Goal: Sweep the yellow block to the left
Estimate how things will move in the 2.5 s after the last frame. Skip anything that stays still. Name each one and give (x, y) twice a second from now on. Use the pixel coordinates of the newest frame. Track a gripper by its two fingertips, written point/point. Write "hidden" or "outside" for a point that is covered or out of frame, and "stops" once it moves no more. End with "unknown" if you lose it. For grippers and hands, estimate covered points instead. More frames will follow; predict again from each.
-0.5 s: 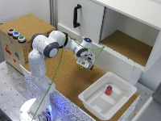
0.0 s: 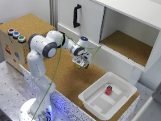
yellow block: (77, 65) (76, 64) (72, 62) (68, 60) (65, 58) (63, 57)
gripper: (81, 63)/(81, 63) (80, 63)/(79, 63) (76, 61)/(76, 61) (71, 59)/(71, 59) (66, 57)/(66, 57) (64, 56)/(64, 56)

